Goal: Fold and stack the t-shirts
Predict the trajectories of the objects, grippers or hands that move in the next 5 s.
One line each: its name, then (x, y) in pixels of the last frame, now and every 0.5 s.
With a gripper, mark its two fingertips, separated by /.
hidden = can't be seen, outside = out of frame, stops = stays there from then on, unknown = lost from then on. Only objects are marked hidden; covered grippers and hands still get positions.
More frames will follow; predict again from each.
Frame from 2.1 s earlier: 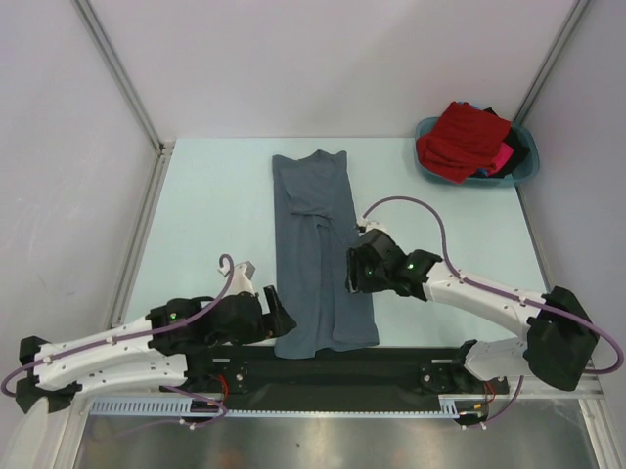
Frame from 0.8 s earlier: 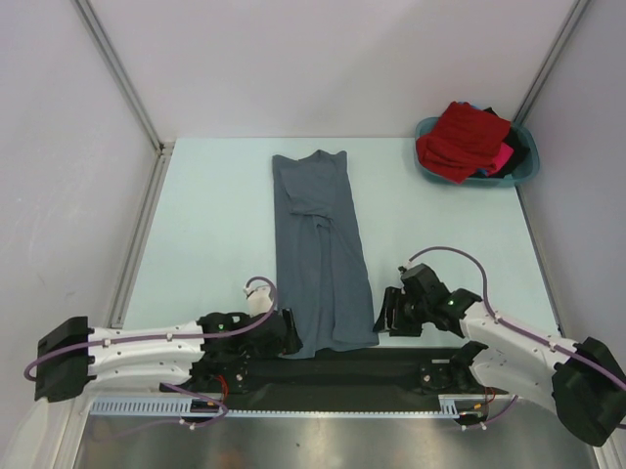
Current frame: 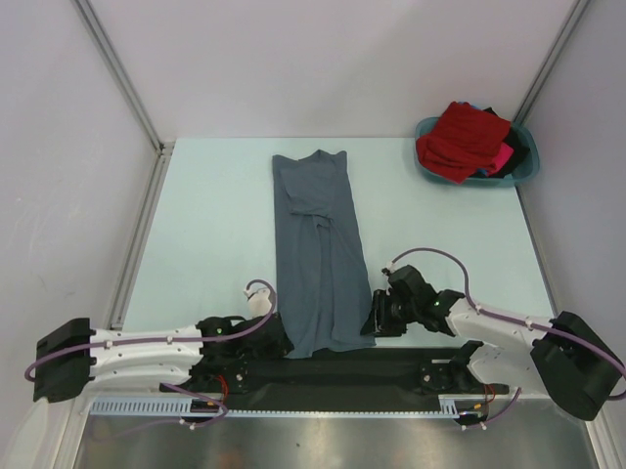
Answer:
blue-gray t-shirt: (320, 256) (321, 257) (321, 260) (320, 246) (320, 234) stops
robot's left gripper: (286, 345)/(292, 344) (294, 343)/(294, 343) (297, 341)/(297, 341) (301, 307)/(301, 307) (293, 281)/(293, 281) (295, 250)/(295, 250) (290, 253)/(291, 253) (271, 229)/(282, 227) (281, 223)/(292, 221) (304, 253)/(313, 252) (301, 236)/(310, 235)
robot's right gripper: (361, 333)/(368, 335) (370, 338)/(370, 338) (372, 348)/(372, 348) (360, 305)/(360, 305) (356, 263)/(356, 263) (354, 244)/(354, 244) (352, 238)/(354, 239) (359, 219)/(368, 220) (342, 218)/(351, 218) (338, 238)/(345, 239) (340, 236)/(347, 237)

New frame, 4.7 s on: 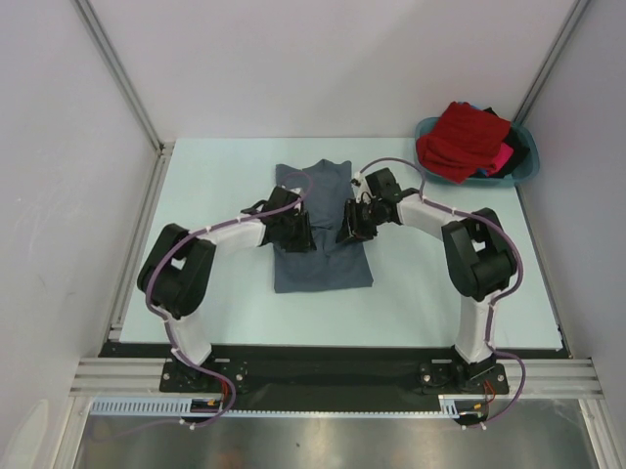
robot's left gripper: (306, 249)/(315, 248) (291, 234)/(300, 233) (274, 233)/(289, 232) (279, 220)/(295, 219) (282, 258)/(297, 256) (270, 255)/(285, 253) (252, 258)/(268, 257) (250, 265)/(272, 261) (262, 288)/(283, 283) (277, 282)/(294, 277) (278, 287)/(289, 284)
robot's right gripper: (337, 242)/(344, 242) (347, 229)/(354, 230) (363, 222)/(370, 223) (357, 211)/(365, 211) (345, 230)/(353, 230) (350, 240)/(358, 240) (369, 245)/(377, 245) (367, 250)/(383, 251) (364, 273)/(379, 275) (357, 273)/(371, 276) (354, 277)/(360, 279)

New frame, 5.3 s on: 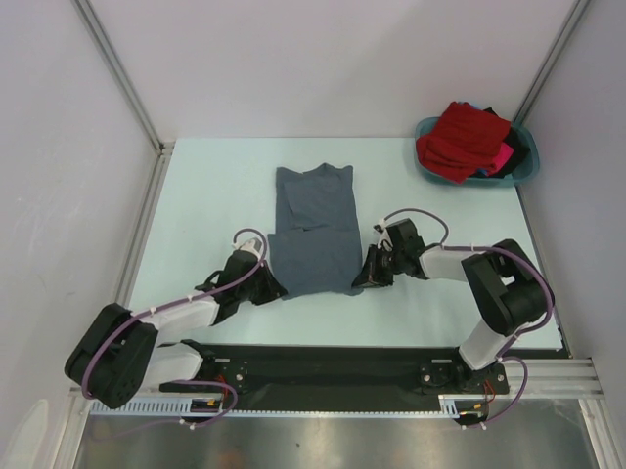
blue-gray t-shirt: (316, 233) (319, 244) (319, 238) (319, 226) (318, 219) (317, 214) (317, 210) stops
robot's left gripper: (285, 292)/(285, 292) (279, 304)/(279, 304) (280, 283)/(280, 283) (282, 242)/(282, 242) (283, 203)/(283, 203) (283, 186)/(284, 186) (267, 185)/(288, 176) (291, 177)/(308, 170) (304, 197)/(320, 189) (295, 181)/(312, 173) (270, 191)/(290, 184)
robot's right gripper: (354, 286)/(354, 286) (362, 294)/(362, 294) (360, 276)/(360, 276) (356, 231)/(356, 231) (349, 200)/(349, 200) (346, 185)/(352, 187) (357, 177)/(372, 182) (338, 171)/(350, 173) (337, 184)/(346, 188) (344, 180)/(353, 184) (363, 176)/(376, 180)

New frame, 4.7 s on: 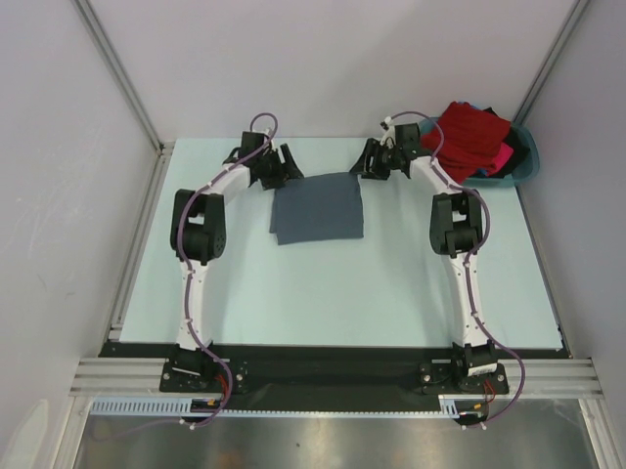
robot's left gripper: (284, 184)/(302, 177) (258, 195)/(280, 187) (265, 223)/(289, 215) (267, 232)/(291, 224) (286, 224)/(300, 218) (298, 222)/(298, 222) (264, 230)/(276, 226) (249, 225)/(278, 216) (262, 222)/(289, 214) (266, 219)/(293, 210) (266, 219)/(292, 210)
robot's right gripper: (352, 173)/(363, 176) (365, 184)/(380, 188) (354, 203)/(369, 207) (350, 204)/(365, 208) (350, 204)/(364, 208) (349, 206)/(363, 210) (344, 221)/(358, 224) (349, 201)/(364, 204) (342, 193)/(356, 196) (342, 200)/(344, 201) (344, 194)/(354, 200)

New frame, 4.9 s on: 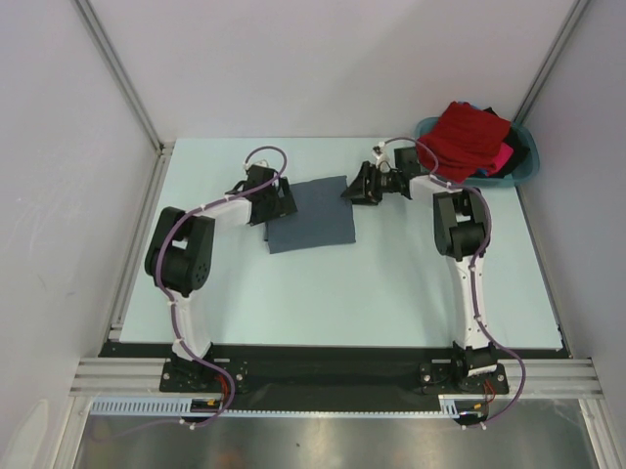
blue-gray t-shirt: (310, 214) (310, 214) (310, 214) (310, 214) (310, 214) (311, 214) (319, 215) (325, 212) (293, 178) (241, 163) (214, 162)
robot's left gripper: (266, 218)/(293, 210) (256, 223)/(283, 213) (252, 224)/(280, 214) (251, 223)/(278, 214) (257, 225)/(282, 215) (270, 217)/(293, 207) (288, 219)/(307, 212) (301, 218)/(301, 218) (273, 164)/(273, 164) (219, 156)/(219, 156) (172, 154)/(172, 154)
robot's right gripper: (343, 197)/(351, 202) (354, 192)/(374, 196) (349, 199)/(378, 196) (356, 201)/(386, 198) (364, 204)/(393, 202) (366, 206)/(395, 204) (366, 206)/(395, 205) (368, 209)/(396, 209) (368, 213)/(397, 212) stops

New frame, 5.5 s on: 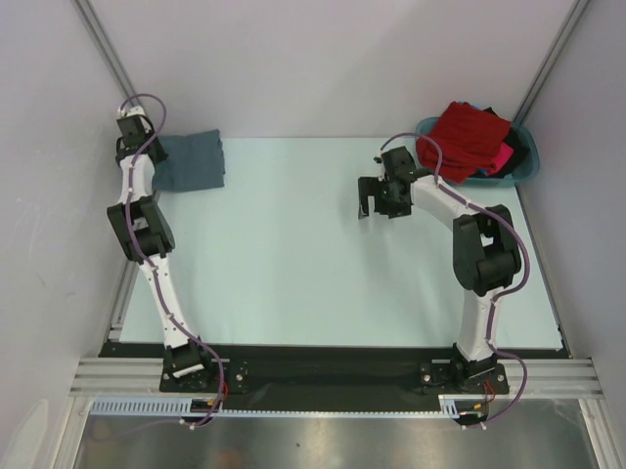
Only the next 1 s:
robot's left gripper: (157, 156)/(161, 155) (151, 150)/(173, 143) (242, 114)/(275, 113)

